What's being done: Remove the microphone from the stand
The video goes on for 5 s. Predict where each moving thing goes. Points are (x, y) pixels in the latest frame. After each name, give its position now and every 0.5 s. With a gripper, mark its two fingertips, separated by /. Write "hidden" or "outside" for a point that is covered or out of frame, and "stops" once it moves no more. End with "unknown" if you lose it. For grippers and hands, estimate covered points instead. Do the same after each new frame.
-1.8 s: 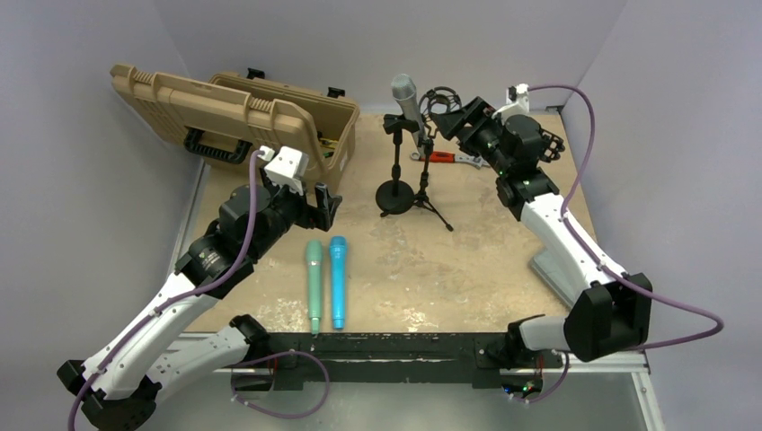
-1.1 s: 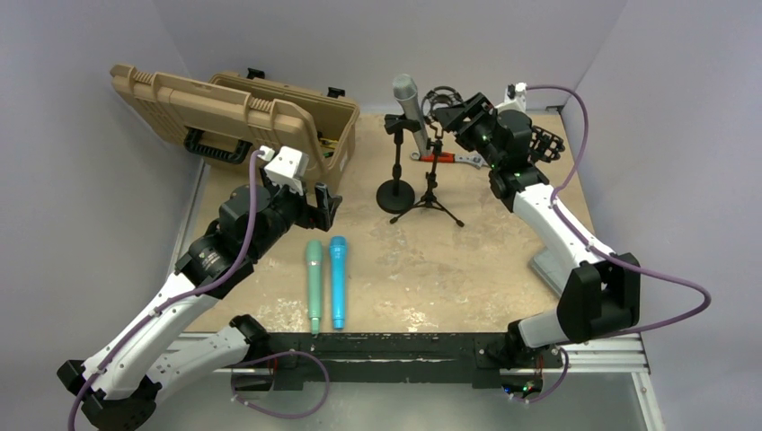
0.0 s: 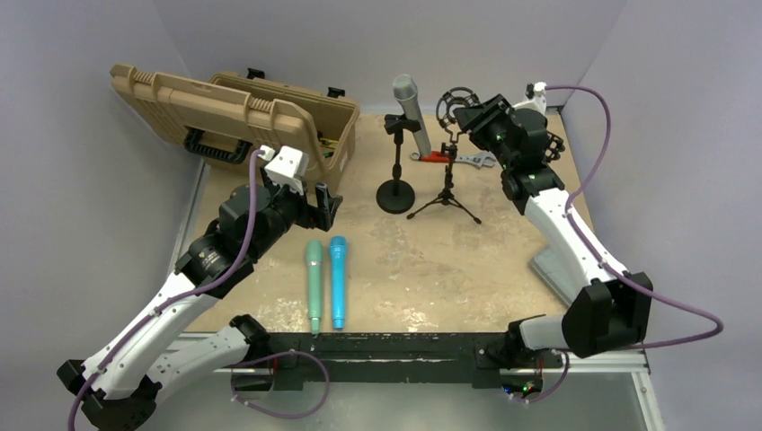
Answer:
black tripod stand with ring mount: (450, 160) (456, 163) (462, 170) (465, 178) (458, 176) stops
robot's right gripper: (458, 111)/(467, 118) (467, 131)/(474, 137) (464, 145)/(470, 149) (472, 140)/(485, 152) (520, 113)/(549, 130) (552, 110)/(574, 133) (542, 121)/(556, 138) (544, 126)/(556, 142) (539, 154)/(550, 169) (559, 110)/(582, 131) (494, 145)/(522, 154)

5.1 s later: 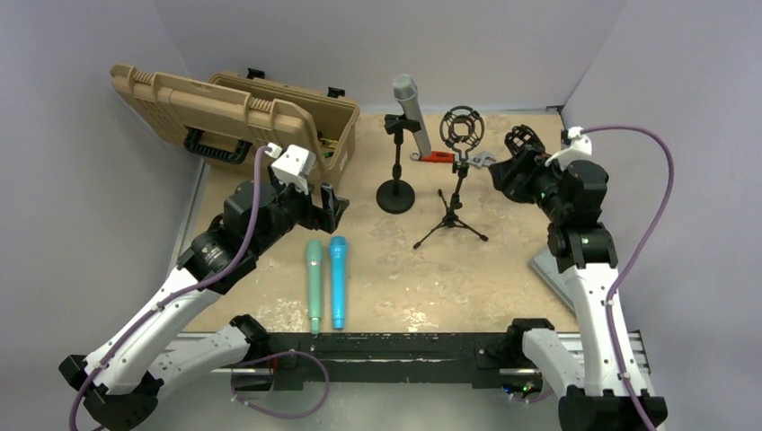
robot's right gripper: (492, 165)/(518, 173) (445, 224)/(464, 226) (446, 210)/(457, 211) (449, 204)/(458, 205) (452, 200)/(458, 200) (454, 200)/(462, 201) (437, 199)/(467, 202) (450, 202)/(461, 206) (456, 202)/(462, 204) (453, 202)/(460, 203) (445, 194)/(469, 198)

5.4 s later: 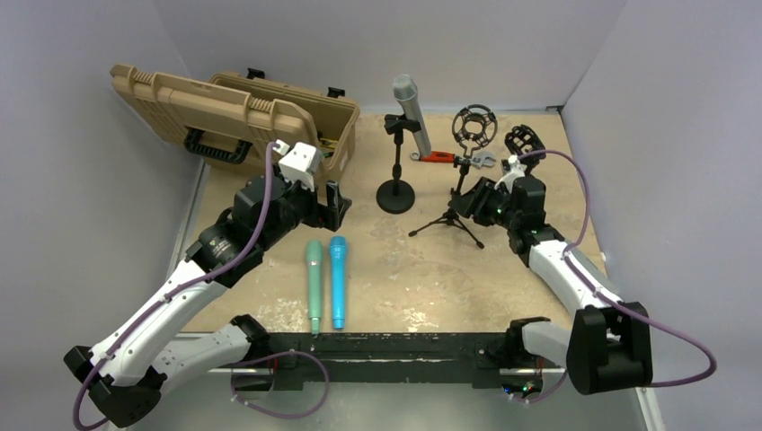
black tripod stand with ring mount: (463, 174) (473, 174) (479, 174) (477, 179) stops
black round-base stand with clip: (396, 170) (396, 170) (396, 170) (396, 170) (396, 170) (396, 170) (396, 170) (396, 170) (395, 170) (392, 170) (388, 199)
silver microphone: (412, 112) (412, 112) (412, 112) (412, 112) (412, 112) (412, 112) (412, 112) (412, 112) hidden hidden (395, 154)
robot's right gripper: (450, 203)/(460, 206) (461, 202)/(467, 203) (460, 202)/(474, 204) (465, 201)/(478, 204) (467, 201)/(475, 203) (485, 198)/(495, 202) (469, 181)/(497, 183) (411, 135)/(442, 124) (387, 116)/(419, 112) (403, 102)/(415, 101) (393, 130)/(406, 124)

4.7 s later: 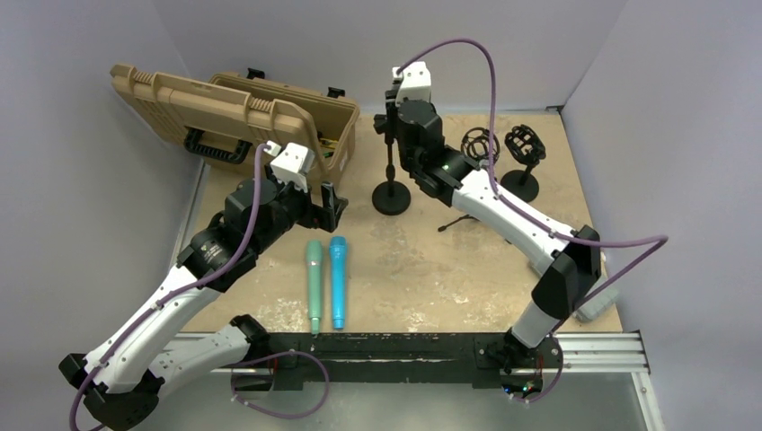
black round-base stand with clip: (391, 171) (387, 219) (378, 233) (373, 237) stops
silver microphone: hidden (395, 154) (389, 172) (384, 178) (397, 177) (420, 188) (420, 236) (416, 278) stops
robot's left gripper: (311, 186)/(346, 200) (325, 188)/(358, 205) (353, 195)/(378, 217) (356, 198)/(376, 215) (362, 202)/(370, 208) (361, 201)/(370, 209) (360, 201)/(370, 209) (359, 201)/(369, 209) (358, 202)/(369, 210) (351, 198)/(374, 216) (331, 192)/(357, 212)
robot's right gripper: (397, 105)/(411, 103) (387, 152)/(399, 144) (381, 174)/(390, 164) (375, 180)/(384, 170) (378, 180)/(388, 171) (426, 168)/(439, 165) (419, 211)/(430, 208) (405, 270)/(414, 268) (408, 267)/(419, 266) (403, 259)/(424, 256) (395, 226)/(417, 221)

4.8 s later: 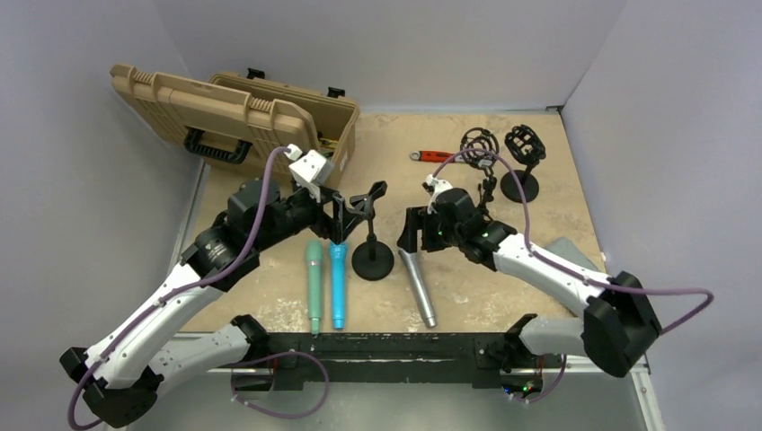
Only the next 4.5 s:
robot's left gripper: (340, 194)/(365, 214) (318, 186)/(346, 204) (320, 186)/(348, 203) (321, 187)/(349, 203) (322, 187)/(350, 203) (322, 187)/(350, 203) (321, 187)/(350, 203) (298, 182)/(329, 197) (200, 176)/(236, 193) (164, 207)/(198, 227)
robot's right gripper: (399, 242)/(421, 238) (387, 208)/(404, 196) (368, 200)/(384, 192) (366, 196)/(380, 191) (370, 207)/(383, 204) (369, 221)/(383, 219) (368, 216)/(386, 213) (411, 195)/(437, 185) (559, 186)/(590, 178) (608, 197)/(643, 195)

